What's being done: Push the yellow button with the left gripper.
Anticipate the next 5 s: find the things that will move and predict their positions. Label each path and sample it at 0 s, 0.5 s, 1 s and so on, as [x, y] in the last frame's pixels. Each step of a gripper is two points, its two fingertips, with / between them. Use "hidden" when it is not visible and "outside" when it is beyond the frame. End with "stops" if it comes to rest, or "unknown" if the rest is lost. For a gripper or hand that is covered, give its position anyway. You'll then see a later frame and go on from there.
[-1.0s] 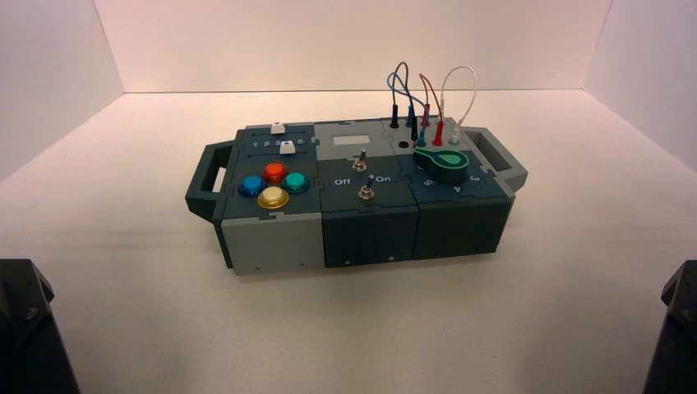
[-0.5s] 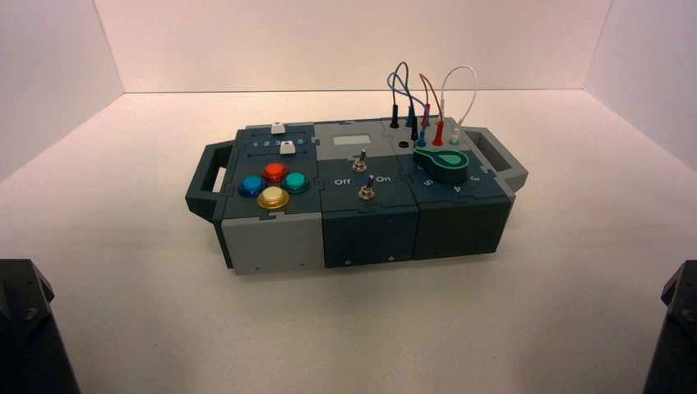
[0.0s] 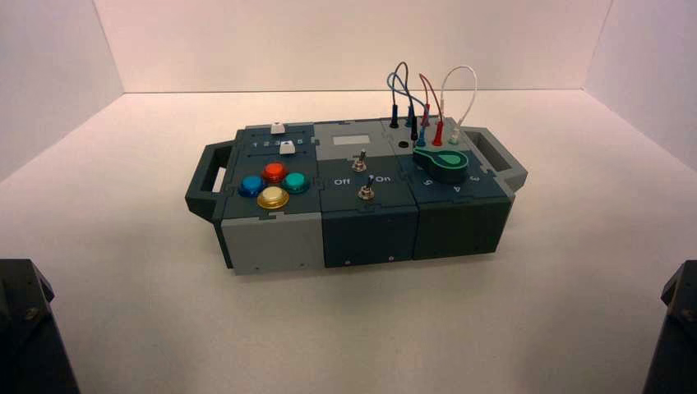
robot's left gripper: outside outside outside [188, 73]/[188, 73] [218, 109]/[218, 109] [243, 141]/[243, 141] [250, 168]/[250, 168] [262, 177]/[262, 177] [263, 176]/[263, 176] [272, 190]/[272, 190] [275, 190]/[275, 190]
robot's right gripper: outside outside outside [430, 72]/[431, 72] [405, 104]/[405, 104] [387, 125]/[387, 125] [384, 124]/[384, 124] [377, 126]/[378, 126] stops

